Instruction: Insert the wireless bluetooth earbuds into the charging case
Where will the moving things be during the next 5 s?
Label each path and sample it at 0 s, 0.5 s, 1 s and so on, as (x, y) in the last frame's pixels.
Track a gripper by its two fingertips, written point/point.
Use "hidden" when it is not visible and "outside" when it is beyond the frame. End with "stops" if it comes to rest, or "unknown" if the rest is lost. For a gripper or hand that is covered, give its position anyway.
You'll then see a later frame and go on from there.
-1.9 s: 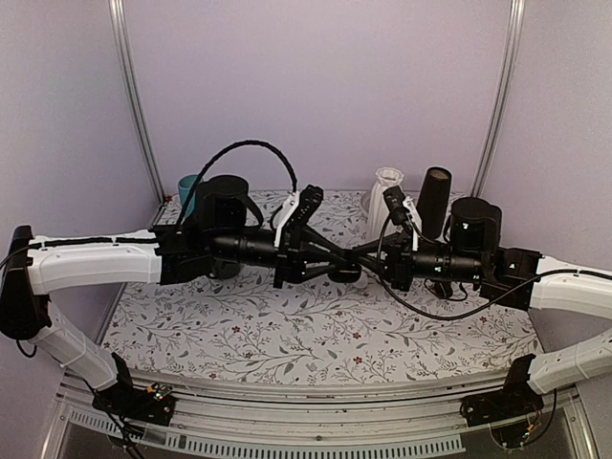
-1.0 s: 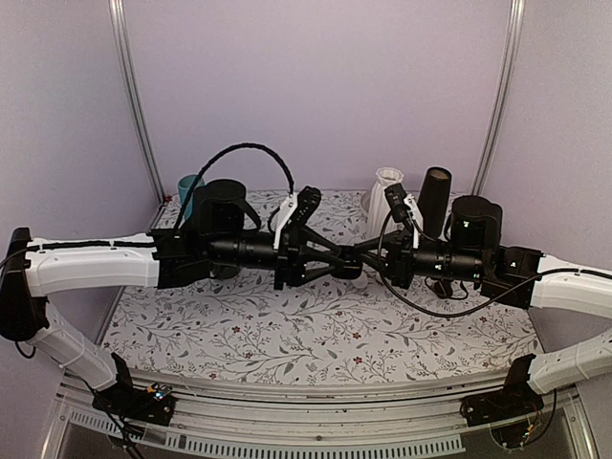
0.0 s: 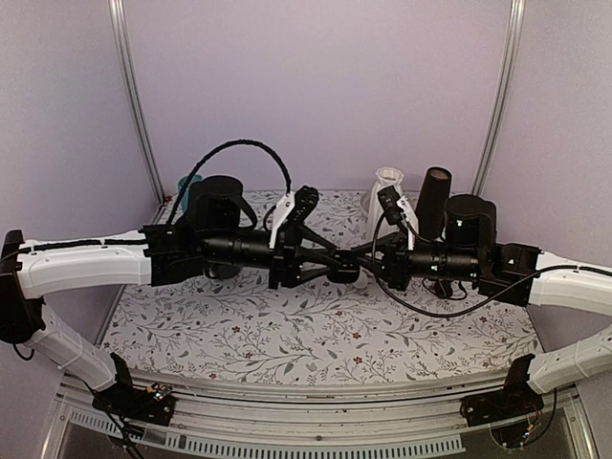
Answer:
robot's left gripper: (336, 251)/(338, 267) (328, 245)/(332, 267) (309, 235)/(326, 268) (316, 239)/(335, 270) (321, 244)/(339, 272) (323, 246)/(340, 271) (323, 244)/(340, 266) (324, 243)/(339, 262) (324, 240)/(338, 257) (322, 239)/(335, 255) (320, 240)/(333, 255)

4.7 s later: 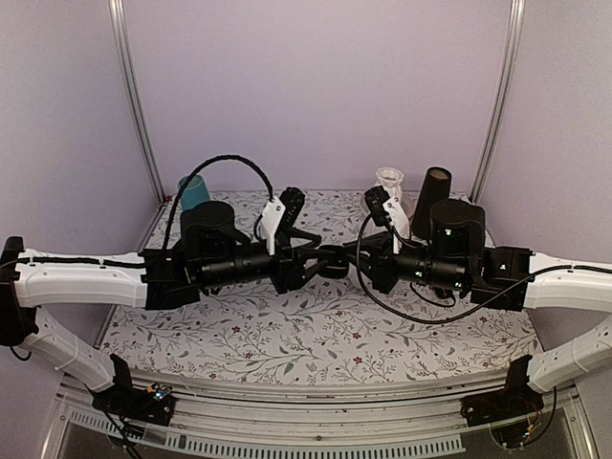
black earbud charging case: (333, 262) (332, 261) (331, 261) (331, 260) (323, 255) (319, 252) (319, 251) (320, 252) (318, 250) (319, 260) (320, 278)
robot's left gripper: (320, 240)/(333, 255) (318, 237)/(330, 252) (314, 236)/(326, 249) (292, 238)/(298, 257) (309, 265)/(308, 280) (313, 261)/(311, 274) (314, 259)/(313, 265) (314, 258)/(314, 264) (313, 254)/(314, 259) (307, 268)/(311, 271) (316, 274)/(320, 274)
robot's right gripper: (342, 251)/(343, 250) (342, 251)/(343, 250) (342, 251)/(343, 250) (341, 250)/(343, 248) (334, 241)/(335, 240) (329, 242)/(330, 241) (328, 241)/(330, 240) (327, 240)/(334, 235) (326, 252)/(328, 245) (359, 238)/(374, 230) (365, 239)/(384, 233)

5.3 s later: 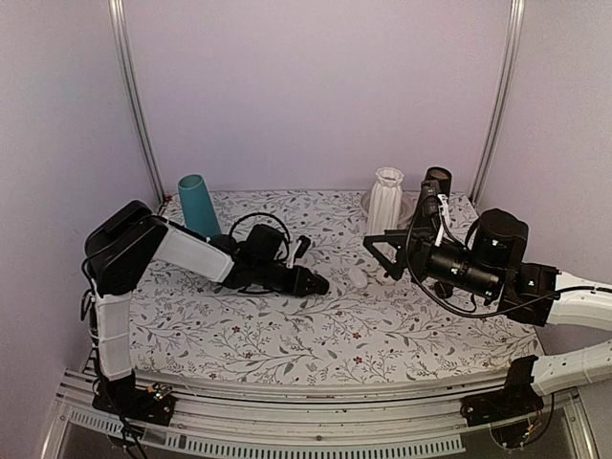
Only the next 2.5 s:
robot's left gripper: (311, 286)/(320, 287) (298, 276)/(321, 279) (260, 246)/(285, 253) (170, 250)/(201, 243) (131, 250)/(162, 241) (129, 257)/(162, 254)
robot's right gripper: (366, 240)/(386, 235) (367, 240)/(393, 235) (407, 229)/(441, 234) (483, 242)/(515, 255) (473, 240)/(507, 244) (472, 233)/(505, 236)

